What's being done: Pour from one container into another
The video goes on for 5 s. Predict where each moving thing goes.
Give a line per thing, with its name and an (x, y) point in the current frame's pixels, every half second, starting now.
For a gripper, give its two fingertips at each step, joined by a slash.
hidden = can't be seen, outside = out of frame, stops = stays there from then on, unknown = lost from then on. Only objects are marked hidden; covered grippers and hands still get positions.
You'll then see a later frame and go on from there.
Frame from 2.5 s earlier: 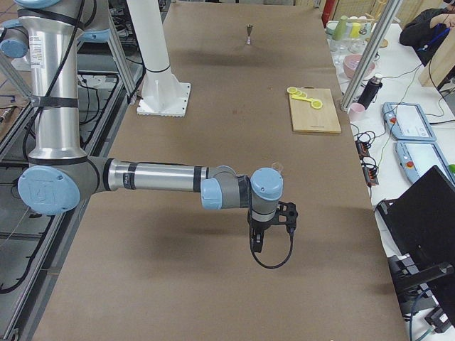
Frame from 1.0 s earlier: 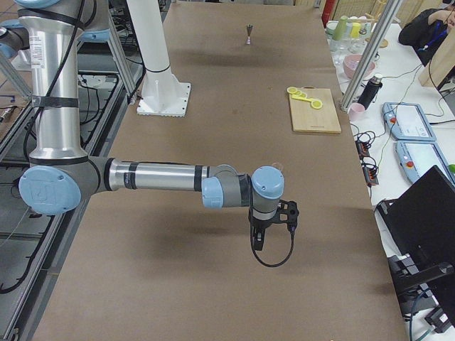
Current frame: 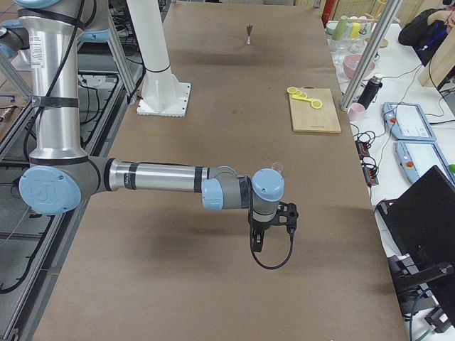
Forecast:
robot's left gripper: outside outside outside outside outside outside outside outside outside/(252, 4) outside/(252, 8) (257, 3)/(251, 12)
robot's right gripper: (258, 223)/(256, 247) (260, 221)/(259, 245) (261, 220)/(260, 244) (267, 211)/(267, 235) (280, 188)/(283, 212) (281, 179)/(286, 202) (268, 175)/(276, 197) (255, 175)/(269, 192) (249, 171)/(264, 187) (248, 169)/(265, 183) (251, 183)/(272, 189)

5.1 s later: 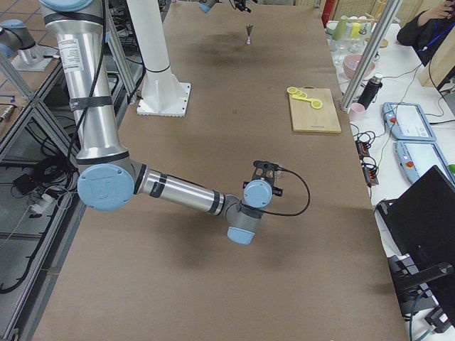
robot's left gripper: (256, 4)/(250, 13) (251, 12)/(245, 19) (244, 15)/(239, 22) (237, 21)/(233, 27) (235, 23)/(232, 29) (236, 25)/(233, 31) (239, 26)/(238, 32) (241, 28)/(240, 35) (244, 30)/(245, 37) (249, 31)/(251, 38) (252, 32)/(253, 37)
robot's right gripper: (254, 185)/(275, 189) (265, 184)/(286, 185) (269, 178)/(290, 178) (273, 173)/(294, 174) (271, 170)/(290, 171) (267, 170)/(287, 171) (266, 170)/(285, 172) (267, 170)/(283, 172) (268, 171)/(281, 172) (270, 172)/(281, 173) (272, 172)/(282, 172)

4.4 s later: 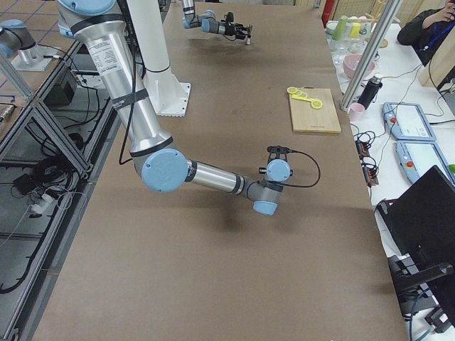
robot's left gripper: (249, 31)/(250, 37) (251, 32)/(253, 37) (252, 33)/(253, 38) (251, 34)/(253, 38) (252, 36)/(253, 38) (254, 34)/(255, 35) (257, 35)/(257, 36) (260, 43)/(260, 45) (266, 57)/(265, 59) (281, 61)/(281, 63) (286, 64)/(285, 66)
robot's right gripper: (269, 172)/(281, 173) (272, 172)/(282, 173) (279, 169)/(289, 170) (287, 161)/(297, 162) (294, 148)/(305, 148) (296, 132)/(307, 133) (294, 125)/(305, 126) (291, 123)/(302, 124) (290, 114)/(301, 115) (282, 101)/(293, 103) (275, 100)/(286, 101)

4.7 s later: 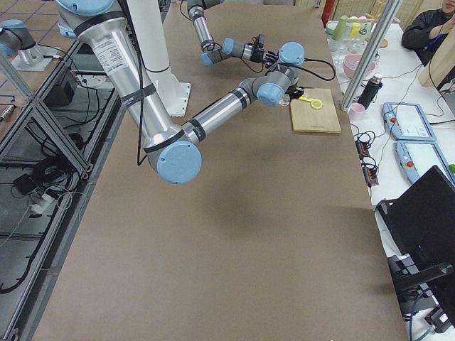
small clear glass cup: (284, 99) (281, 97) (277, 93) (280, 86) (282, 79) (284, 72) (282, 70) (280, 68) (279, 67) stops
robot's left gripper: (284, 62)/(284, 65) (286, 66)/(285, 69) (283, 70)/(282, 73) (281, 73)/(280, 75) (280, 73)/(279, 76) (280, 74)/(279, 77) (279, 75)/(278, 78) (278, 78)/(276, 81) stops
robot's right gripper: (279, 99)/(290, 101) (272, 102)/(283, 102) (272, 96)/(282, 96) (277, 85)/(287, 85) (278, 81)/(288, 81) (277, 75)/(287, 76) (277, 72)/(286, 72) (275, 72)/(285, 72) (273, 73)/(282, 74) (271, 74)/(280, 74) (269, 75)/(279, 76)

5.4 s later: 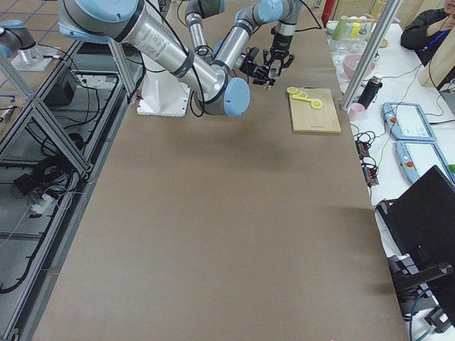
small clear glass cup: (274, 70) (274, 70) (274, 70) (274, 71) (276, 70) (276, 69) (275, 68) (276, 73) (275, 90) (273, 106) (270, 124)
robot's left gripper: (275, 82)/(274, 84) (275, 82)/(274, 84) (276, 82)/(274, 84) (276, 82)/(274, 84) (276, 82)/(274, 84) (276, 82)/(274, 84) (276, 81)/(274, 84) (276, 81)/(275, 84) (279, 77)/(278, 79) (282, 62)/(281, 65) (277, 44)/(276, 46)
robot's right gripper: (268, 75)/(278, 76) (268, 74)/(277, 76) (267, 74)/(277, 76) (268, 74)/(278, 76) (270, 72)/(279, 74) (270, 71)/(280, 73) (269, 71)/(278, 72) (271, 75)/(280, 76) (271, 86)/(281, 86) (268, 108)/(278, 108) (258, 131)/(269, 131)

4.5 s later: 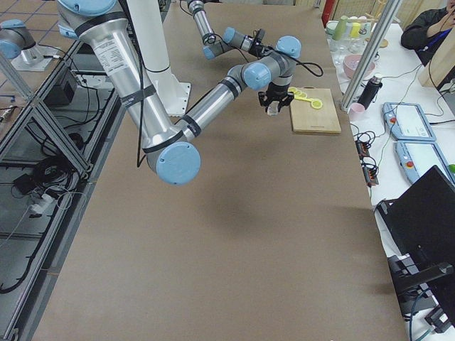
small clear glass cup: (273, 108) (270, 125) (267, 143) (265, 160) hidden hidden hidden hidden hidden hidden hidden
robot's left gripper: (282, 60)/(281, 63) (276, 43)/(275, 45) (269, 29)/(269, 31) (258, 26)/(257, 28) (251, 27)/(251, 29) (250, 28)/(250, 30) stops
robot's right gripper: (267, 111)/(278, 111) (257, 133)/(268, 132) (254, 153)/(265, 152) (258, 162)/(268, 160) (260, 169)/(270, 168) (261, 177)/(271, 176) (261, 180)/(272, 179) stops

